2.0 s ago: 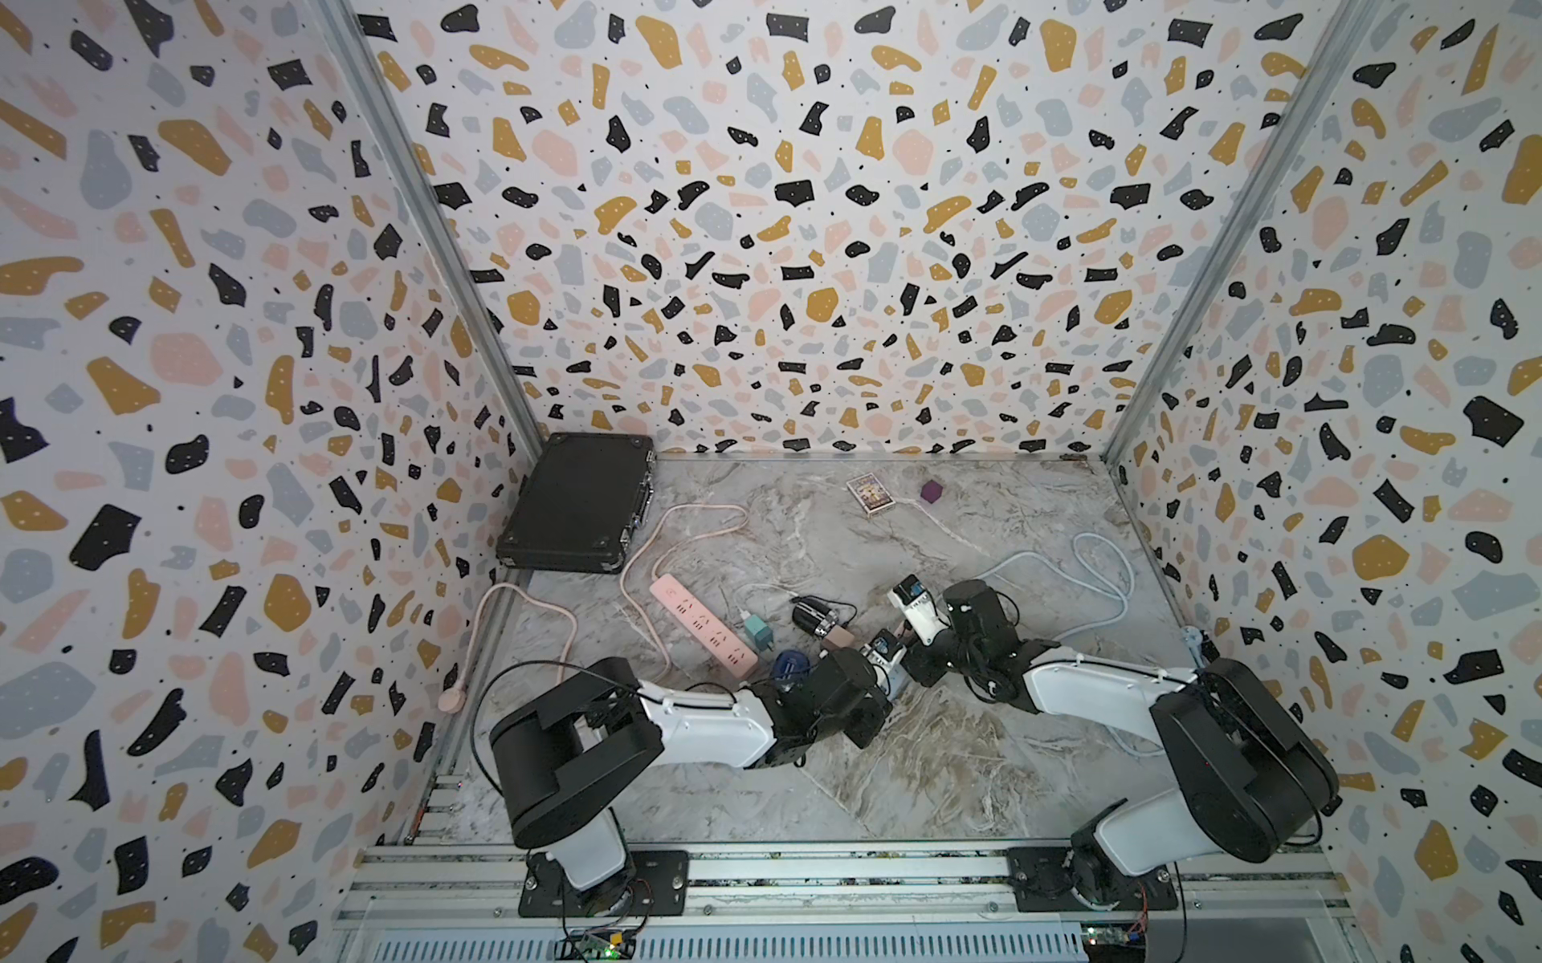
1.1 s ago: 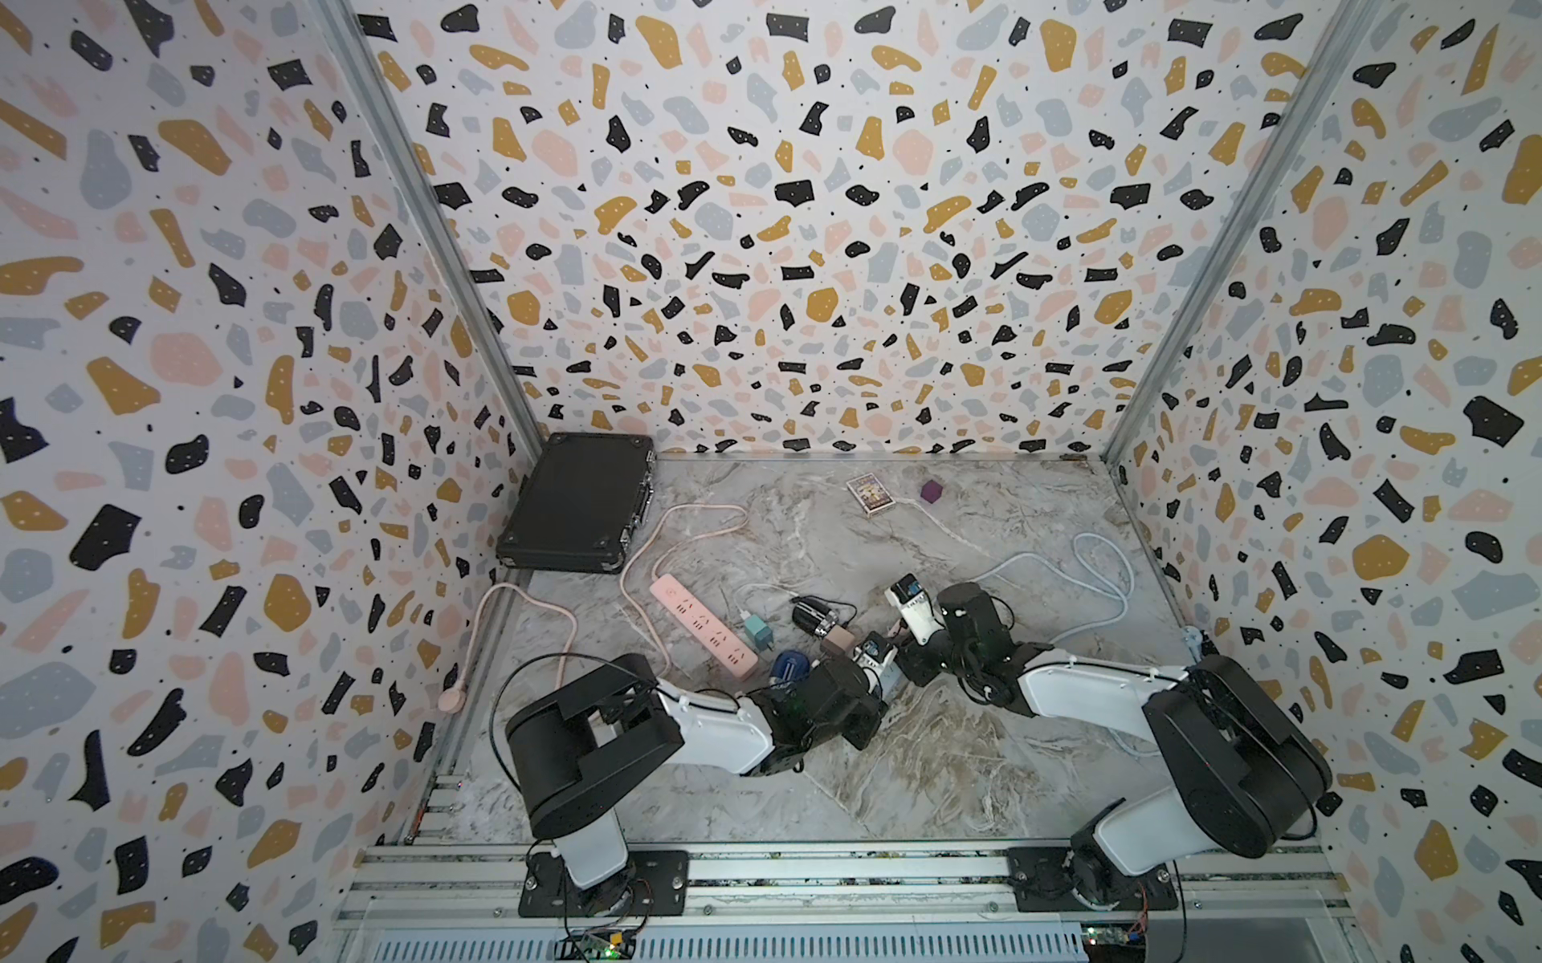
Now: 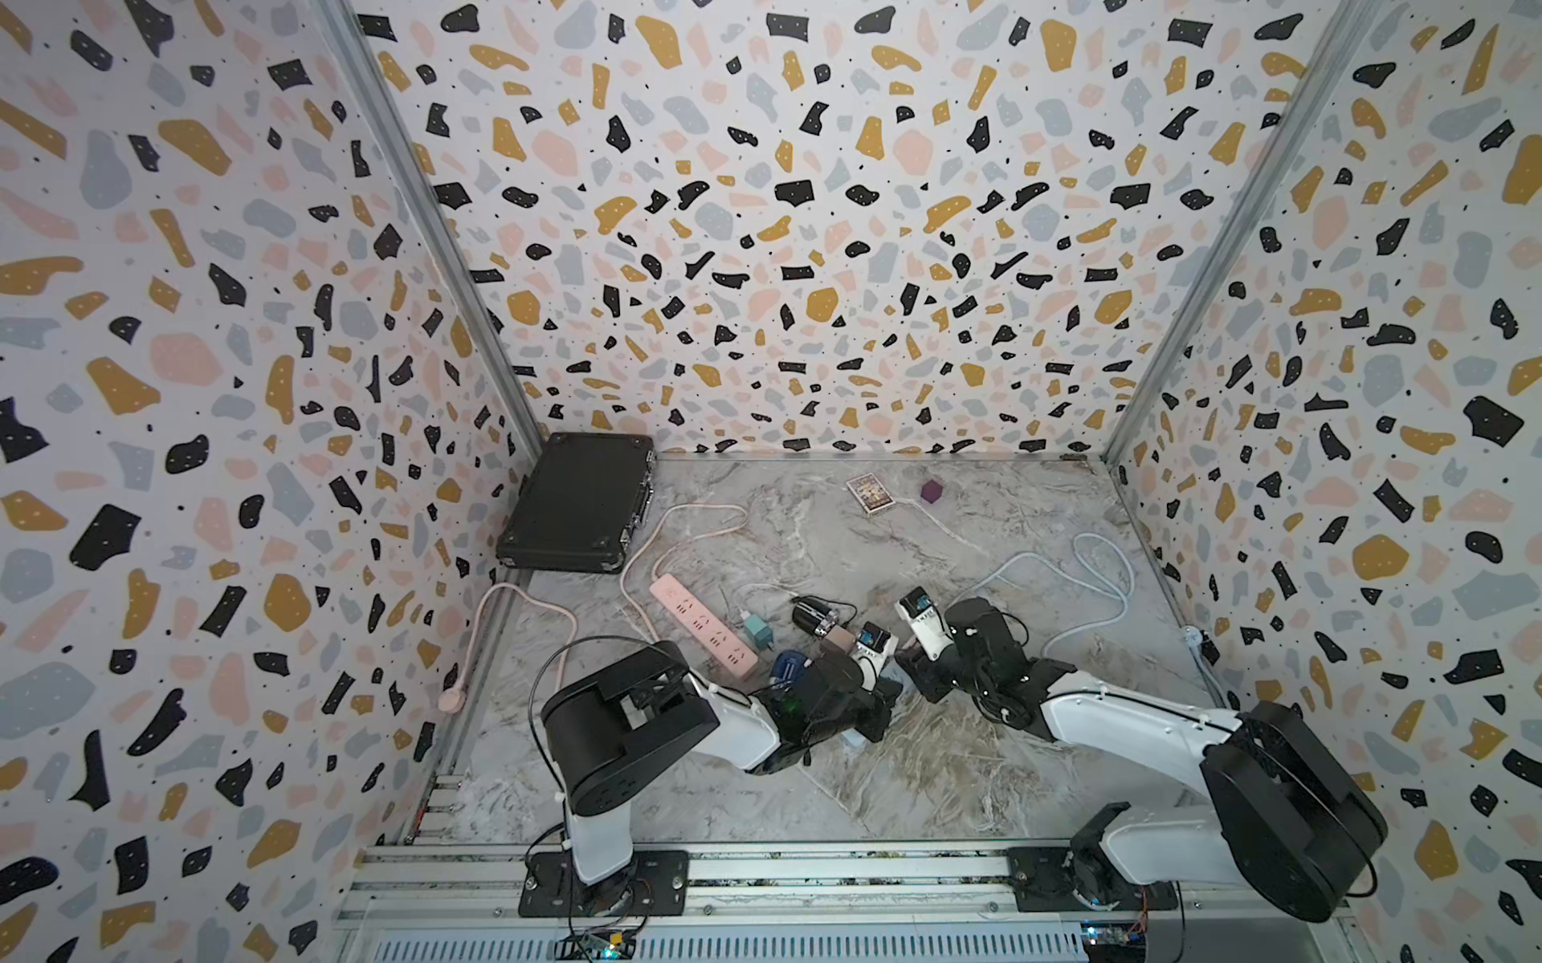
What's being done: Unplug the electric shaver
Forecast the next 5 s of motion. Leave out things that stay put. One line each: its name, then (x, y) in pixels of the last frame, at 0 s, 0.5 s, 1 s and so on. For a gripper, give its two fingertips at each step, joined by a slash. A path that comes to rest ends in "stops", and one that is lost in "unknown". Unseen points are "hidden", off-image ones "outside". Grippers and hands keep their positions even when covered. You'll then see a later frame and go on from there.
robot's left gripper: (897, 689)/(898, 689) (892, 690)/(892, 690) (866, 640)/(867, 641) (809, 636)/(813, 638) (803, 640)/(806, 643) (793, 637)/(802, 642) (692, 585)/(749, 600) (592, 609)/(657, 601) (587, 612)/(649, 603) (600, 610)/(659, 604) (600, 605)/(660, 599)
robot's right gripper: (899, 656)/(920, 640) (903, 634)/(926, 619) (859, 609)/(879, 596) (861, 640)/(882, 634) (867, 628)/(887, 627) (861, 625)/(891, 624) (933, 584)/(970, 583) (1018, 597)/(1064, 602) (1020, 591)/(1074, 596) stops

